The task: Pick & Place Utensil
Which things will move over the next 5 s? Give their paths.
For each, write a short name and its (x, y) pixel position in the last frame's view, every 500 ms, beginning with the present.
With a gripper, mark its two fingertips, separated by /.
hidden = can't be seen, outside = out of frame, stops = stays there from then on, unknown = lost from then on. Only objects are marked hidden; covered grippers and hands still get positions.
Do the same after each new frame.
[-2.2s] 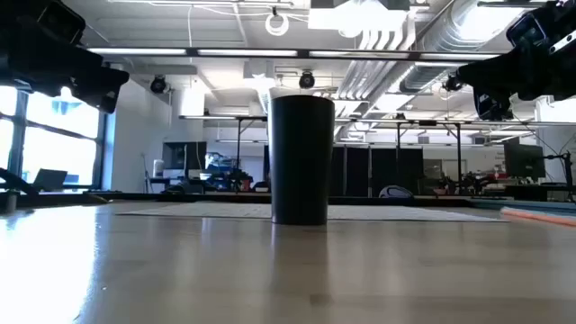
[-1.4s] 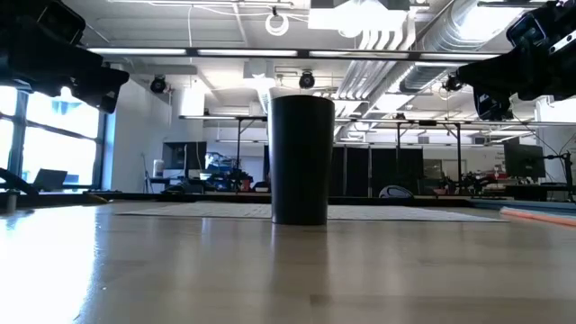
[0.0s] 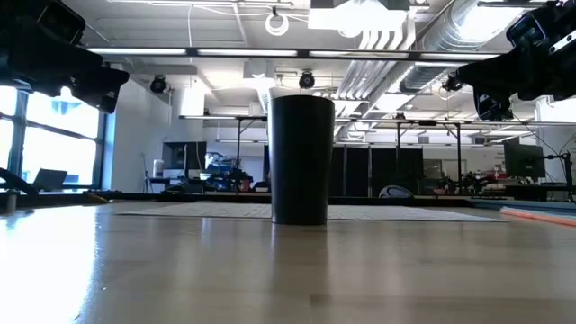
robot's right gripper: (457, 73)/(456, 74) (457, 73)/(456, 74) (457, 52)/(456, 52) (458, 37)/(457, 38) (433, 58)/(432, 60) (396, 106)/(393, 111) (361, 130)/(357, 135) (343, 148)/(336, 163) (340, 137)/(327, 153) (303, 147)/(297, 157) (275, 122)/(277, 138)

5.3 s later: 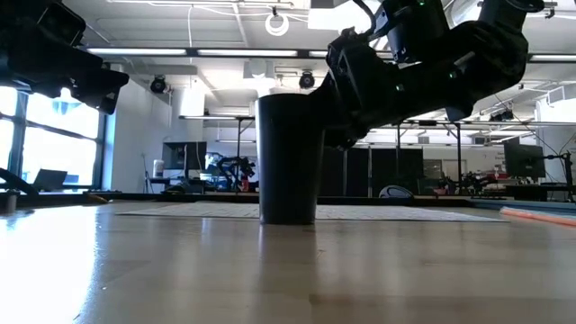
black cup: (290, 159) (344, 144) (382, 150) (388, 174) (385, 177) stops
robot's right gripper: (273, 119)/(277, 136) (315, 90)/(335, 101) (368, 140)/(394, 143) (371, 162)/(396, 164) (368, 163)/(396, 166) (364, 172)/(394, 173) (371, 157)/(402, 159) (384, 150)/(415, 158) (472, 111)/(520, 125) outside outside

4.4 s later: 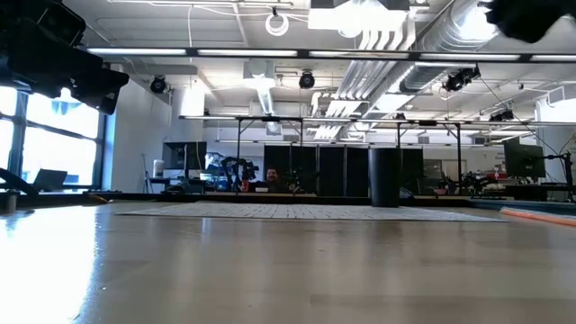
dark bowl: hidden hidden hidden hidden hidden hidden hidden (434, 138) (357, 165) (309, 186) (297, 186)
robot's right gripper: outside outside outside outside outside outside outside (383, 116)/(383, 116) (314, 153)/(314, 153) (328, 176)/(327, 176) (322, 174)/(319, 172)

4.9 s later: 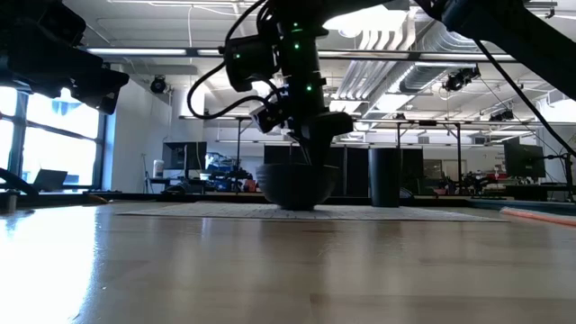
orange straw: (544, 217) (544, 217) (544, 217) (544, 217) (544, 217) (544, 217) (543, 217) (538, 214) (509, 193) (433, 131) (402, 87)
robot's right gripper: (321, 174)/(320, 173) (331, 150)/(326, 145) (405, 106)/(416, 104) (497, 164)/(522, 159) (508, 206)/(533, 202) (529, 221)/(553, 219) (523, 225)/(535, 225) (525, 221)/(528, 221) (490, 190)/(492, 191) (408, 95)/(409, 96) (413, 50)/(414, 50)

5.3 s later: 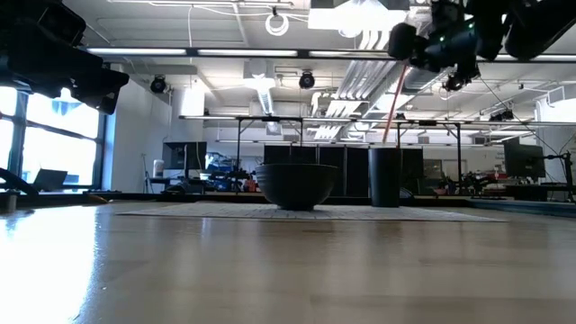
orange straw: (397, 95) (387, 123) (387, 142) stops
robot's left gripper: (125, 81)/(101, 67) (125, 81)/(101, 67) (125, 81)/(101, 67) (125, 81)/(101, 67) (125, 81)/(101, 67) (125, 81)/(101, 67) (133, 63)/(112, 47) (159, 102)/(158, 93) (161, 142)/(171, 141) (150, 181)/(162, 182) (130, 183)/(140, 186)
robot's right gripper: (403, 61)/(404, 61) (387, 92)/(388, 92) (384, 112)/(392, 113) (376, 85)/(388, 86) (349, 18)/(360, 22) outside outside/(267, 13) outside/(265, 12) outside/(263, 5) outside outside

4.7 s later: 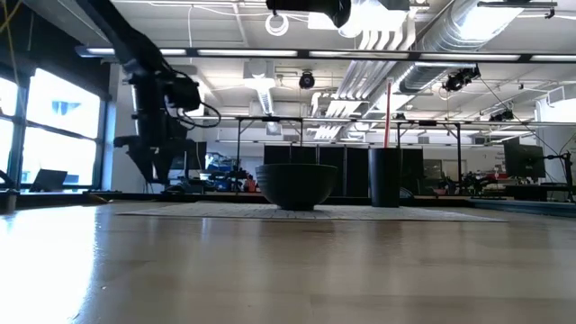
metal spoon: (122, 200) (122, 200) (122, 200) (122, 200) (123, 200) (127, 200) (134, 196) (148, 188) (167, 180) (219, 146) (276, 125)
robot's left gripper: (150, 179)/(161, 182) (134, 181)/(145, 183) (120, 188)/(129, 191) (118, 199)/(127, 202) (124, 200)/(125, 200) (136, 200)/(137, 200) (143, 198)/(144, 198) (152, 186)/(152, 186) (180, 171)/(180, 171) (219, 139)/(219, 138) (285, 117)/(285, 117)
robot's right gripper: outside/(266, 1) outside outside outside outside outside outside outside outside outside outside

